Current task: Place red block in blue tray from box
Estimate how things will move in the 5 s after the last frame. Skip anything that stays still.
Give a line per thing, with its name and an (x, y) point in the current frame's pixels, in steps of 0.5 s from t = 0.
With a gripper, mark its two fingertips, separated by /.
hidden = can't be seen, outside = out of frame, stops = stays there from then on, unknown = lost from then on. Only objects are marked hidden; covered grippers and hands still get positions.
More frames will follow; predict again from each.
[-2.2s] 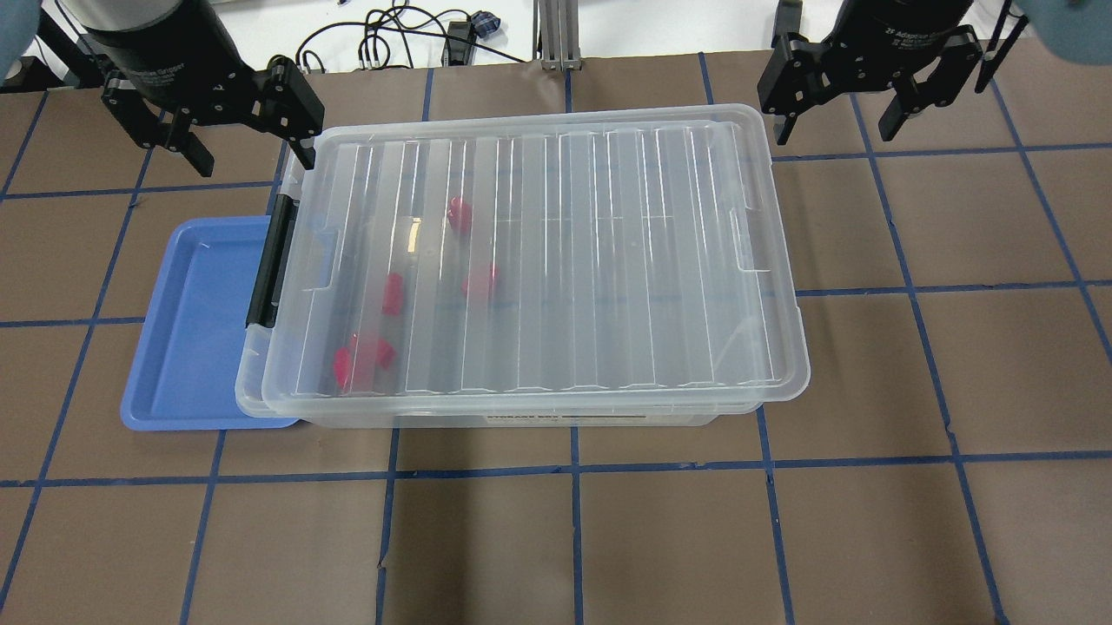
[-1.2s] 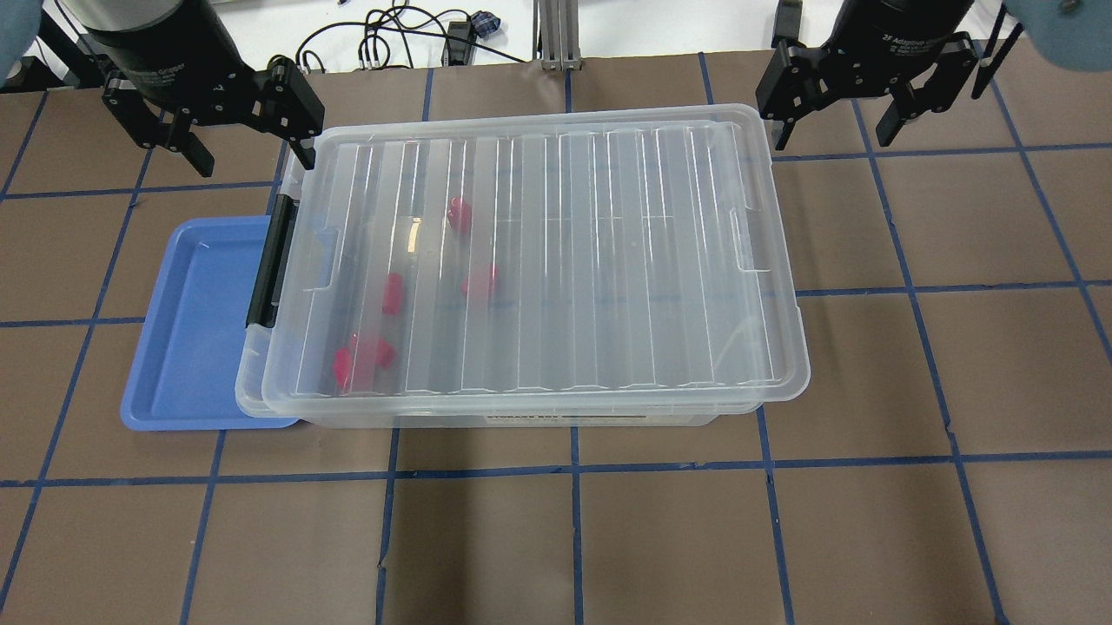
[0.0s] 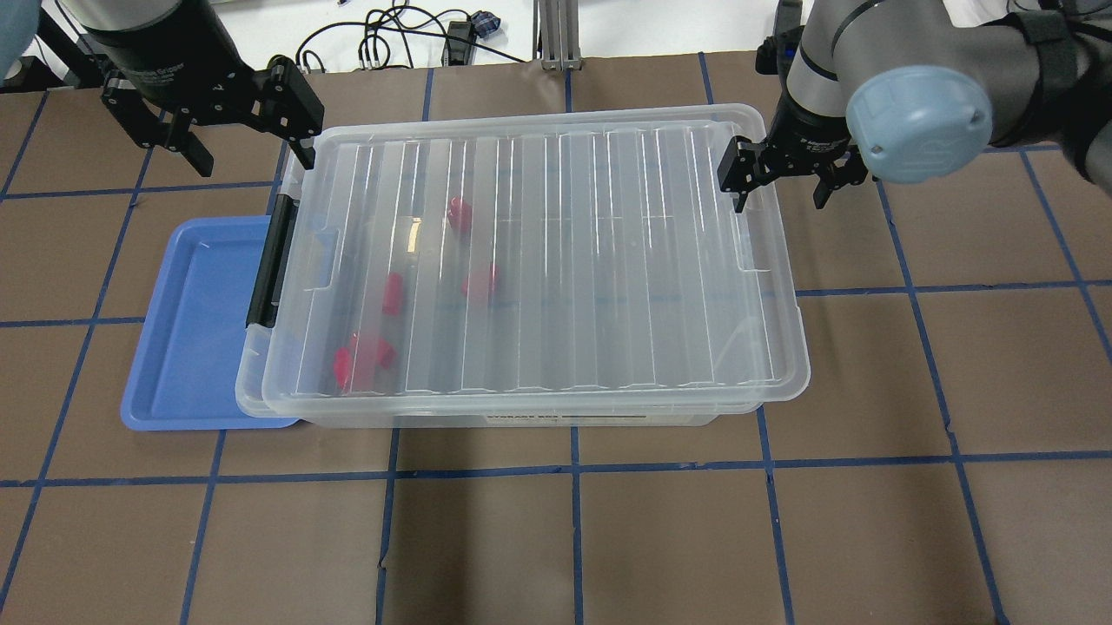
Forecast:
clear plastic box lid: (535, 257) (543, 257) (561, 256) (605, 255) (644, 253) (669, 250) (705, 248) stops
robot's left gripper: (214, 170)/(308, 163) (214, 170)/(308, 163) (215, 170)/(308, 163) (215, 171)/(308, 163) (210, 161)/(305, 153) (210, 141)/(304, 133) (220, 151)/(311, 144) (269, 180)/(349, 176) (309, 222)/(381, 221) (340, 252)/(406, 250) (347, 270)/(410, 270)
robot's right gripper: (739, 210)/(812, 207) (757, 217)/(831, 211) (783, 221)/(859, 209) (829, 215)/(906, 204) (867, 211)/(947, 204) (896, 211)/(976, 203) (926, 209)/(1008, 203) (910, 181)/(993, 174) (838, 124)/(927, 118) (800, 121)/(891, 122) (800, 121)/(891, 122)

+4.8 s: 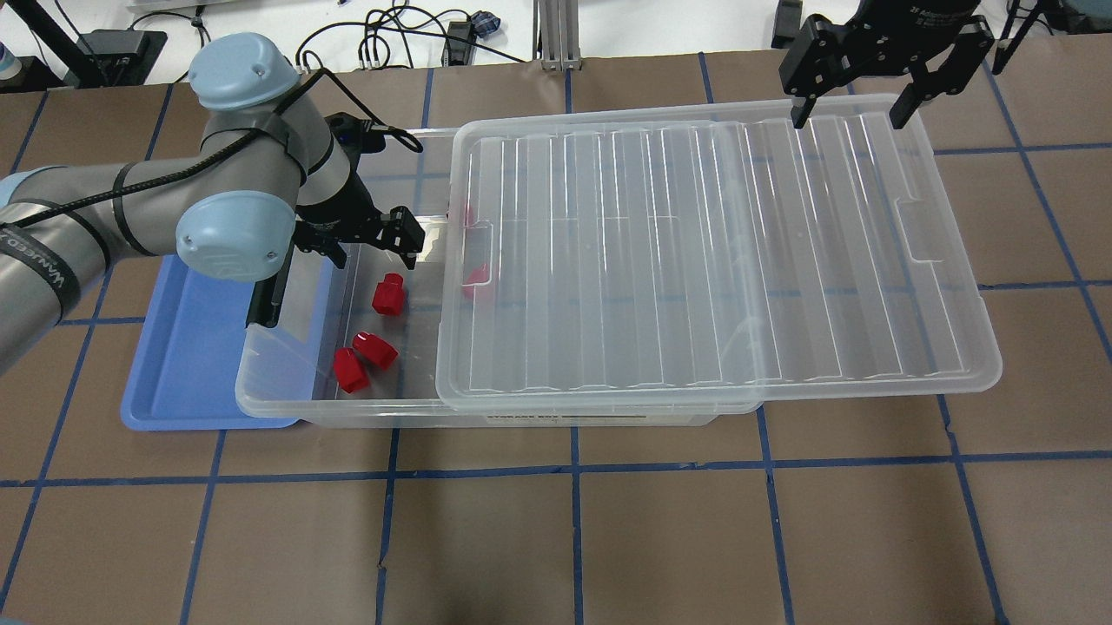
red block: (389, 293) (389, 293) (389, 293) (389, 293) (389, 294) (386, 281) (380, 261) (351, 218) (278, 194) (169, 262) (197, 301)
robot's left gripper: (345, 261)/(409, 261) (350, 277)/(411, 276) (350, 288)/(411, 285) (349, 295)/(409, 289) (353, 298)/(409, 295) (375, 308)/(398, 306) (379, 281)/(402, 279) (345, 230)/(370, 227) (216, 217)/(241, 212) (161, 278)/(182, 275) (194, 315)/(214, 312)
robot's right gripper: (799, 121)/(890, 122) (800, 123)/(891, 123) (802, 122)/(893, 123) (803, 122)/(894, 122) (804, 123)/(895, 123) (809, 123)/(900, 123) (905, 114)/(995, 116) (1013, 138)/(1104, 134) (996, 190)/(1080, 183) (972, 218)/(1052, 211) (964, 224)/(1043, 218)

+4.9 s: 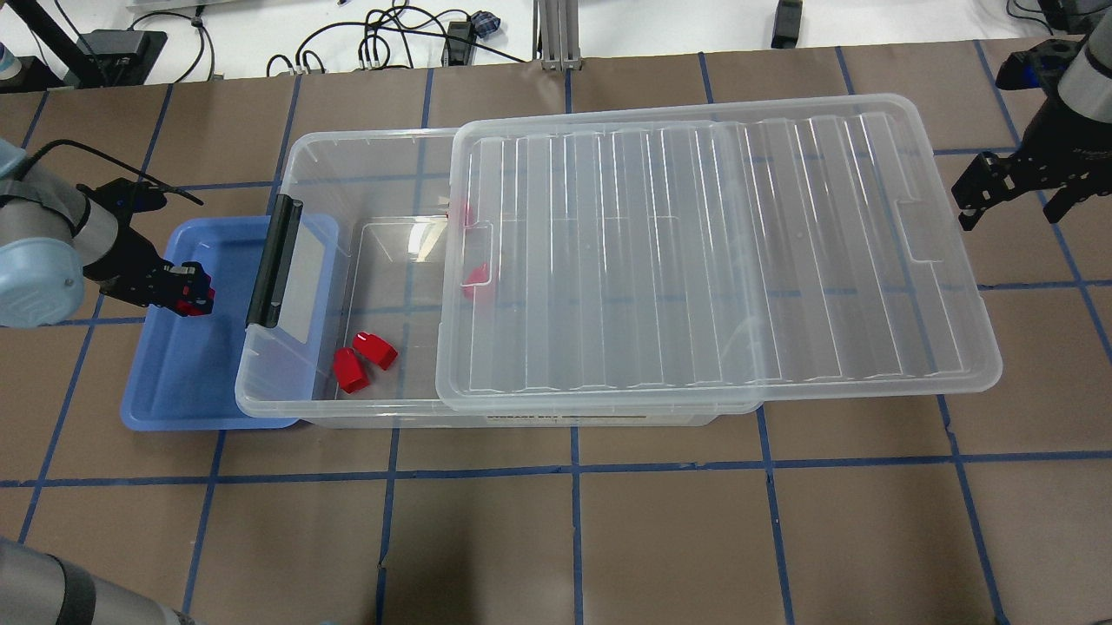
clear plastic box lid: (707, 248) (707, 248) (683, 250) (627, 252) (571, 254) (533, 257) (523, 258) stops
red block: (193, 297) (213, 315) stops
robot's left gripper: (188, 310)/(209, 307) (178, 308)/(223, 303) (141, 263)/(202, 256) (147, 199)/(224, 190) (205, 181)/(293, 174) (249, 191)/(338, 181) (256, 202)/(343, 192) stops
robot's right gripper: (966, 223)/(1045, 216) (958, 229)/(1036, 223) (935, 231)/(1012, 227) (878, 227)/(955, 224) (820, 226)/(896, 220) (781, 230)/(855, 221) (778, 212)/(853, 202) (782, 160)/(869, 152) (761, 138)/(852, 131) stops

